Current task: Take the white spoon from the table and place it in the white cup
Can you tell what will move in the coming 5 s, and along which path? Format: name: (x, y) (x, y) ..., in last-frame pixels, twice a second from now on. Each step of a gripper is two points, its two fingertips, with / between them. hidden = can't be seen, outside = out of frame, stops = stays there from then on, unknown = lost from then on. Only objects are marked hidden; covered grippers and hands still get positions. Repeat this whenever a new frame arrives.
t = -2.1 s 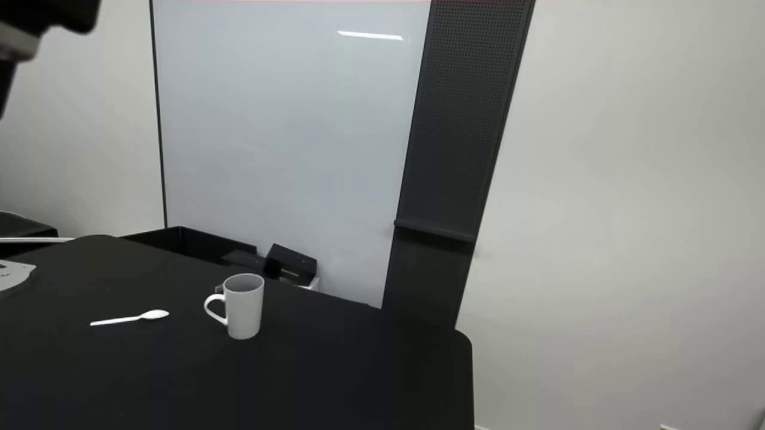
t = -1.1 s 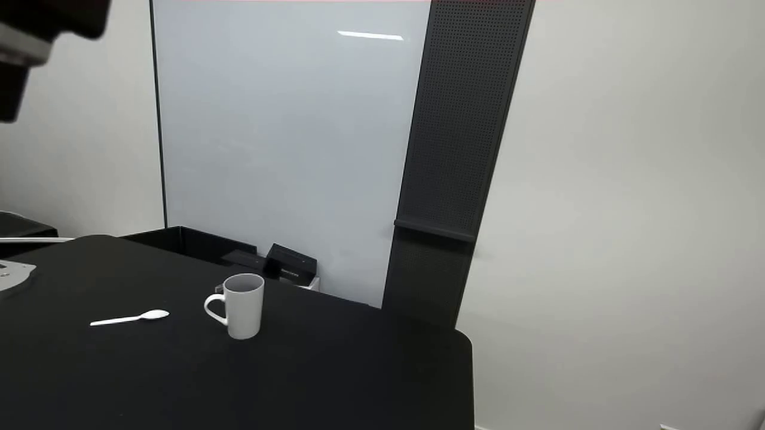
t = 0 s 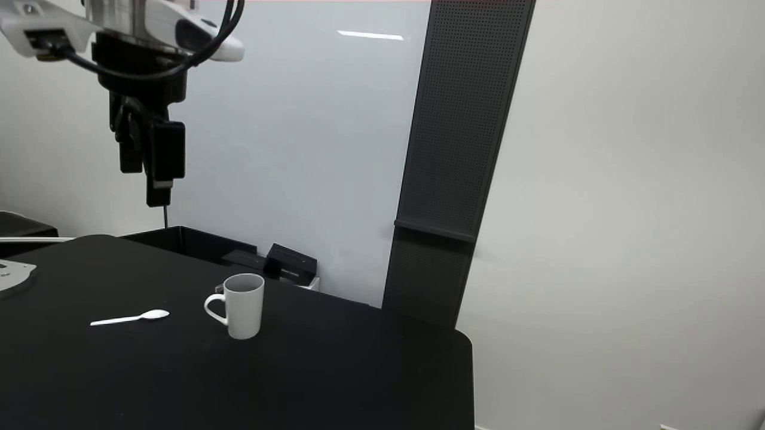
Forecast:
gripper: (157, 204)/(131, 173) (141, 218)/(131, 193) (144, 217)/(134, 193) (141, 220)/(132, 195) (110, 213)/(103, 190) (123, 197)/(123, 176) (139, 216)/(141, 197) (141, 243)/(146, 225) (143, 248)/(148, 230) (142, 249)/(147, 231) (135, 281)/(142, 262)

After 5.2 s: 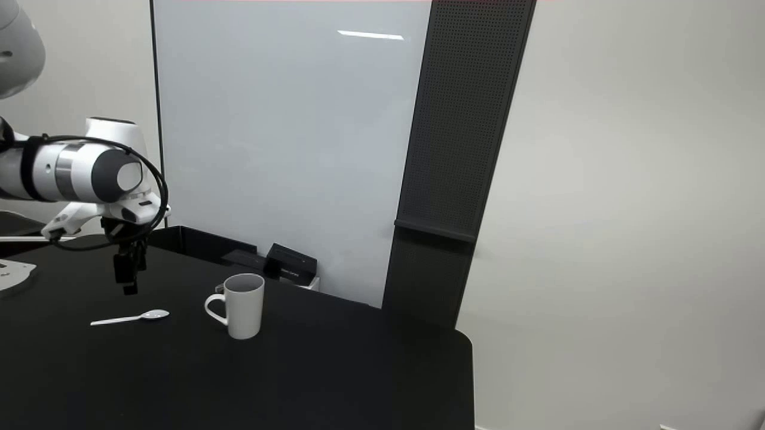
white plastic spoon: (133, 318) (133, 318) (133, 318) (133, 318) (133, 318) (133, 318) (144, 309) (171, 279) (207, 248) (241, 227) (261, 225)
gripper: (131, 293)/(140, 271) (128, 307)/(138, 284) (133, 317)/(141, 295) (133, 321)/(141, 300) (136, 327)/(144, 306) (141, 322)/(145, 310) (152, 313)/(154, 307) (181, 281)/(182, 276) (219, 243)/(218, 238) (252, 225)/(250, 221) (272, 223)/(268, 219)

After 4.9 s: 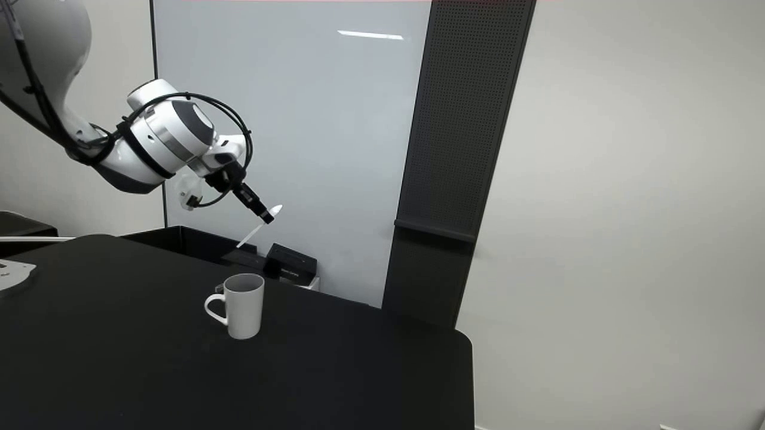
white plastic spoon: (261, 225) (264, 231) (262, 241) (257, 256) (256, 268) (249, 289) (244, 302) stops
gripper: (271, 222)/(267, 219) (273, 227)/(269, 223) (271, 234)/(267, 230) (266, 251)/(262, 246) (265, 262)/(261, 257) (265, 266)/(259, 256) (254, 252)/(243, 234) (209, 256)/(194, 242) (178, 259)/(154, 249) (172, 252)/(135, 240) (185, 243)/(146, 231)

